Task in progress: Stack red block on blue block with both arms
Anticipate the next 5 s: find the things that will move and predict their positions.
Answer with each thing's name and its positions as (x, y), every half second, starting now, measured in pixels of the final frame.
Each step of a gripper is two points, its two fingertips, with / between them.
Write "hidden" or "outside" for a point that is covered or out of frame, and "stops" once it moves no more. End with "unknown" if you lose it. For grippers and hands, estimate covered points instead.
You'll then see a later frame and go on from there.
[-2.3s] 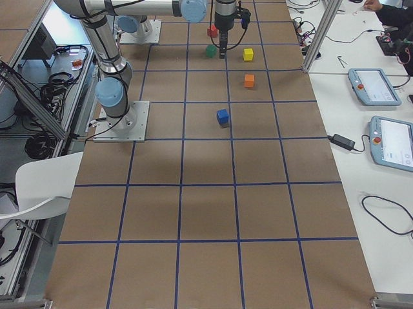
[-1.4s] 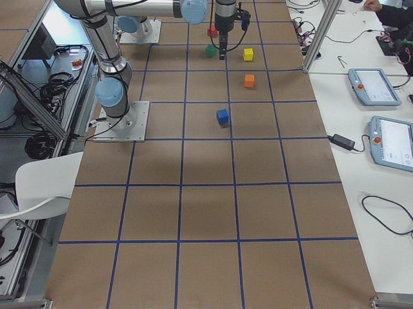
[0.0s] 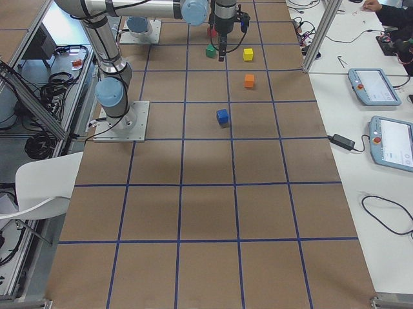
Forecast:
red block: (212, 31) (212, 31) hidden hidden (228, 50) (227, 59) (227, 64) stops
robot's left gripper: (215, 20)/(211, 27) (213, 27)/(208, 34) (218, 25)/(216, 30) (229, 29)/(227, 34) (228, 47)/(228, 53) (227, 56)/(227, 62) (232, 40)/(232, 48) (232, 4)/(229, 12) outside stops
robot's right gripper: (221, 48)/(221, 61) (221, 49)/(221, 62) (221, 49)/(221, 62) (221, 50)/(220, 63) (220, 52)/(220, 64) (220, 52)/(220, 65) (220, 52)/(220, 65) (224, 53)/(224, 66) (233, 55)/(234, 68) (237, 49)/(240, 61) (233, 49)/(234, 60)

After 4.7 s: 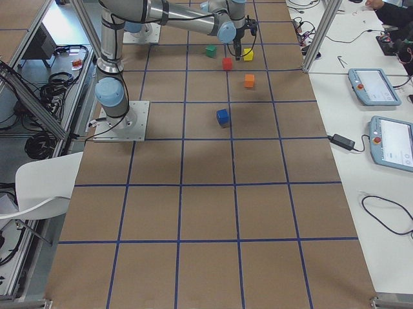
red block: (227, 64) (227, 64) (227, 64) (227, 64) (227, 64) (228, 63) (231, 55) (233, 64) (235, 73) (229, 89) (225, 101)
robot's right gripper: (235, 48)/(238, 59) (232, 49)/(233, 60) (229, 53)/(230, 63) (227, 55)/(228, 65) (227, 57)/(227, 67) (227, 58)/(227, 65) (231, 50)/(231, 57) (236, 52)/(236, 59) (236, 67)/(237, 75) (227, 87)/(229, 95) (223, 97)/(226, 105)

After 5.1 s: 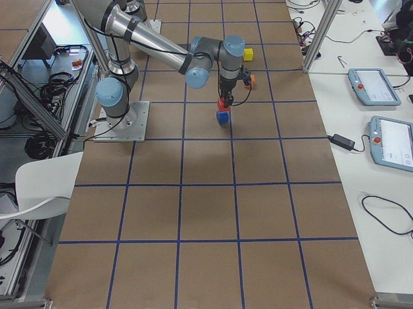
robot's right gripper: (223, 99)/(226, 107) (222, 102)/(225, 110) (222, 101)/(225, 109) (224, 101)/(227, 110) (224, 103)/(227, 111) (224, 104)/(227, 112) (224, 105)/(227, 113) (224, 102)/(228, 114) (229, 93)/(233, 107) (234, 70)/(237, 84) (229, 54)/(229, 67)

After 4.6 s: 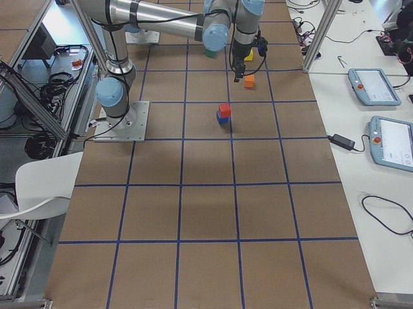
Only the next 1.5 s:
robot's right gripper: (234, 67)/(236, 81) (229, 52)/(229, 65) (225, 47)/(225, 60) (225, 47)/(224, 59)

